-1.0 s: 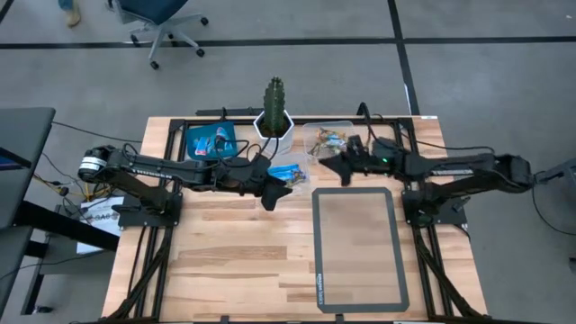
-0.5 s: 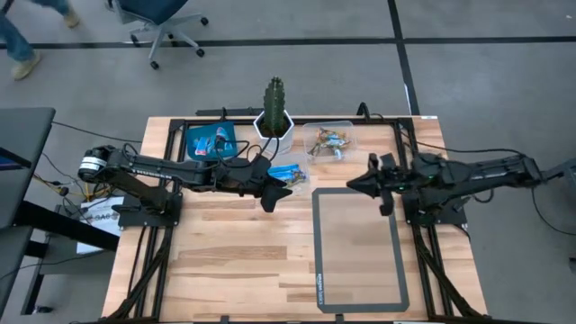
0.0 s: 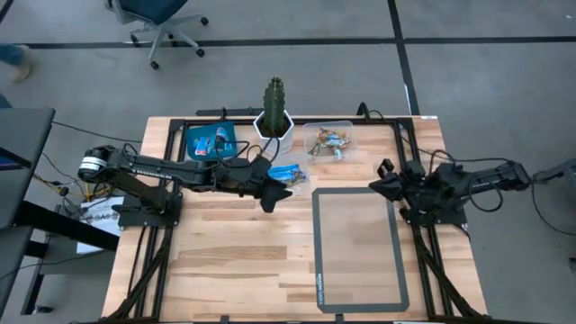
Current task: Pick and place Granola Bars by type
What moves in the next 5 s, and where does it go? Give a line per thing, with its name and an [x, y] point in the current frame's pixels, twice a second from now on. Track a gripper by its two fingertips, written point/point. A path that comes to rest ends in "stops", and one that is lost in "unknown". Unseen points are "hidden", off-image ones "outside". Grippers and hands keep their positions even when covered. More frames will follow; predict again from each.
robot's left gripper: [287, 187]/[292, 193] [287, 188]/[292, 194] [288, 192]/[292, 198] [287, 190]/[291, 197] [284, 197]/[287, 205] [266, 214]/[265, 223] [240, 216]/[236, 226] [233, 209]/[228, 221] [225, 200]/[220, 212] [222, 189]/[219, 201] [224, 201]/[221, 213]
robot's right gripper: [368, 185]/[368, 185] [378, 188]/[378, 188] [363, 199]/[363, 199] stops

